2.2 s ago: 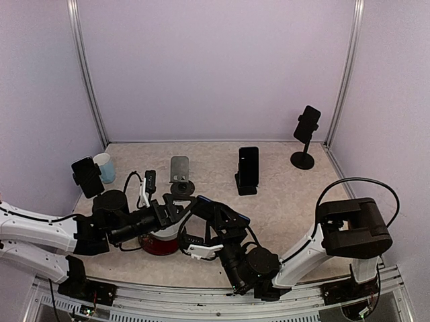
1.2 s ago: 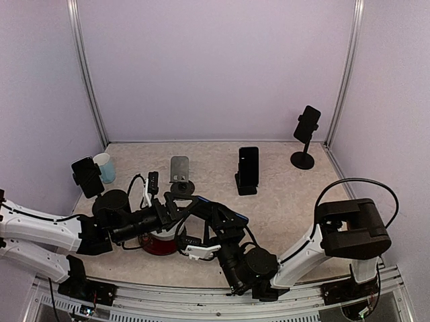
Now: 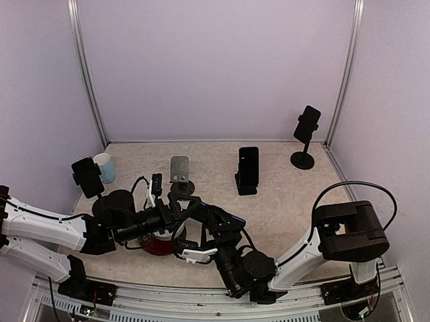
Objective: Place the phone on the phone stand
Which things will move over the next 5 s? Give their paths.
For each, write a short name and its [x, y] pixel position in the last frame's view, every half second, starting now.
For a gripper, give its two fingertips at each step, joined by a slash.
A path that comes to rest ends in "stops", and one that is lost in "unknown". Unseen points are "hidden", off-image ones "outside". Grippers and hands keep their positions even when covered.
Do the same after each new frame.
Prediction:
blue-edged smartphone: [216, 215] [214, 215] [212, 219] [210, 219] [198, 213] [189, 200] [178, 181] [173, 168] [173, 166] stops
robot's left gripper: [190, 211]/[199, 199] [191, 213]/[201, 201] [194, 211]/[201, 201] [192, 212]/[199, 203] [179, 203]/[187, 194] [165, 194]/[176, 186] [150, 166]/[164, 159] [149, 151]/[169, 148] [157, 153]/[178, 155] [160, 147]/[180, 150] [160, 147]/[180, 149]
robot's right gripper: [204, 224]/[211, 209] [204, 225]/[211, 210] [201, 228]/[207, 213] [199, 230]/[209, 210] [197, 228]/[219, 203] [190, 245]/[214, 211] [215, 221]/[244, 194] [221, 225]/[249, 201] [226, 228]/[254, 206] [229, 229]/[257, 209] [230, 230]/[258, 210]

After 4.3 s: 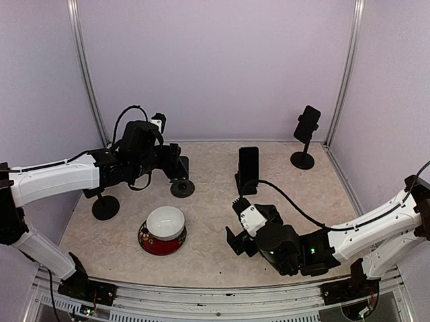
blue-edged smartphone: [173, 166] [172, 165] [175, 165] [177, 165] [178, 163] [179, 155] [179, 150] stops
robot's left gripper: [158, 149]/[178, 151] [159, 149]/[179, 152] [163, 148]/[182, 150] [166, 145]/[185, 148] [167, 144]/[186, 146] [164, 142]/[185, 145] [163, 145]/[185, 147] [162, 145]/[185, 145] [165, 142]/[187, 141] [168, 144]/[188, 142] [170, 155]/[189, 153]
robot's right gripper: [227, 228]/[255, 207] [230, 230]/[258, 210] [229, 231]/[258, 210] [230, 232]/[257, 212] [230, 231]/[258, 211] [231, 230]/[257, 210] [229, 232]/[255, 211] [226, 232]/[252, 210] [223, 208]/[248, 185] [223, 171]/[246, 154] [202, 156]/[225, 141]

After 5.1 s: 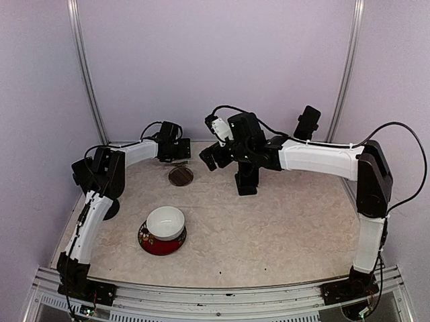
blue-edged smartphone: [181, 149] [181, 149] [185, 152] [184, 152] [183, 149] [181, 148] [190, 144] [188, 146] [187, 147] [187, 148] [189, 151]
grey phone stand with round base: [180, 172] [181, 172] [185, 174] [184, 174] [183, 174] [183, 174] [192, 172] [199, 169] [203, 168] stops
robot's left gripper: [170, 155]/[189, 153] [171, 156]/[190, 155] [175, 157]/[193, 156] [172, 157]/[192, 155] [170, 155]/[189, 153] [165, 156]/[185, 153] [181, 143]/[201, 141] [173, 150]/[193, 146] [175, 154]/[194, 149] [175, 155]/[194, 150] [174, 156]/[192, 154]
robot's right gripper: [201, 157]/[223, 143] [204, 163]/[226, 151] [207, 165]/[229, 153] [210, 167]/[233, 155] [210, 165]/[232, 153] [211, 167]/[233, 154] [211, 169]/[233, 156] [211, 169]/[233, 156] [212, 170]/[234, 157] [213, 169]/[235, 156] [215, 166]/[237, 155]

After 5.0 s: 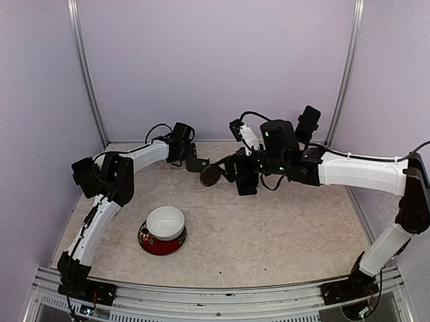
blue-edged smartphone: [189, 152] [182, 149] [182, 149] [182, 148] [181, 148] [181, 149] [179, 150] [177, 155] [175, 167] [171, 179] [168, 184]
robot's left gripper: [173, 157]/[191, 154] [165, 156]/[184, 153] [168, 155]/[188, 152] [169, 154]/[188, 152] [170, 154]/[188, 152] [168, 155]/[188, 154] [168, 155]/[184, 155] [165, 161]/[180, 161] [164, 173]/[180, 175] [156, 186]/[173, 188] [155, 184]/[173, 186]
robot's right gripper: [215, 166]/[237, 154] [216, 165]/[238, 154] [216, 165]/[238, 154] [216, 165]/[238, 154] [216, 165]/[238, 154] [216, 165]/[238, 154] [215, 165]/[237, 154] [213, 162]/[235, 151] [211, 167]/[233, 155] [205, 170]/[226, 156] [203, 187]/[223, 172]

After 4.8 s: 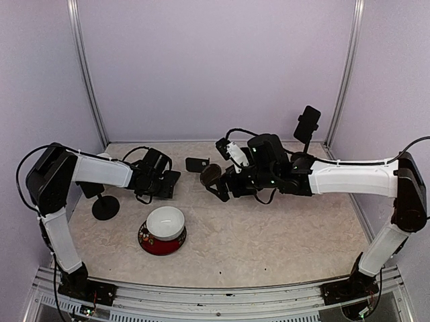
blue-edged smartphone: [167, 184] [170, 183] [173, 183] [174, 184] [175, 187] [177, 188] [180, 190] [180, 191] [183, 192] [186, 194] [200, 181]
robot's left gripper: [154, 188]/[171, 190] [157, 179]/[174, 181] [157, 182]/[175, 184] [160, 185]/[178, 188] [159, 187]/[177, 190] [161, 189]/[179, 193] [163, 191]/[181, 194] [163, 192]/[181, 196] [160, 186]/[184, 191] [160, 160]/[186, 163] [170, 157]/[195, 160]
robot's right gripper: [206, 187]/[226, 172] [194, 189]/[214, 173] [188, 186]/[206, 183] [182, 185]/[195, 198] [183, 174]/[192, 193] [183, 181]/[189, 201] [183, 185]/[187, 199] [184, 188]/[185, 192] [185, 190]/[185, 192] [190, 195]/[190, 196] [201, 189]/[202, 190]

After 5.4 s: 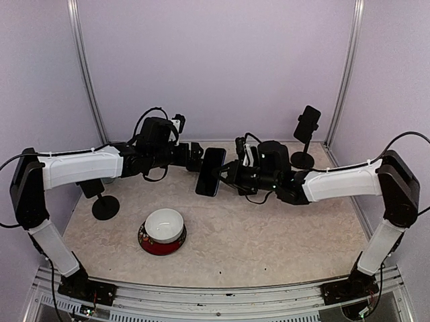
blue-edged smartphone: [210, 172] [249, 155] [274, 161] [276, 166] [277, 167] [277, 169] [278, 173] stops
grey phone stand with round base: [204, 171] [204, 171] [204, 171] [203, 171] [197, 170] [194, 173] [196, 178] [201, 183] [207, 186] [212, 190] [212, 190]
robot's left gripper: [177, 150]/[202, 152] [188, 162]/[210, 163] [191, 163]/[212, 161] [201, 170]/[211, 170] [203, 167]/[204, 168] [202, 180]/[203, 181] [204, 184]/[205, 185] [206, 193]/[212, 201] [208, 194]/[220, 208] [199, 172]/[219, 186] [190, 182]/[211, 187]
robot's right gripper: [213, 172]/[214, 173] [259, 149]/[260, 149] [277, 166]/[278, 166] [279, 167]/[281, 167] [279, 168]/[280, 168] [279, 171]/[280, 171] [280, 174]/[281, 174] stops

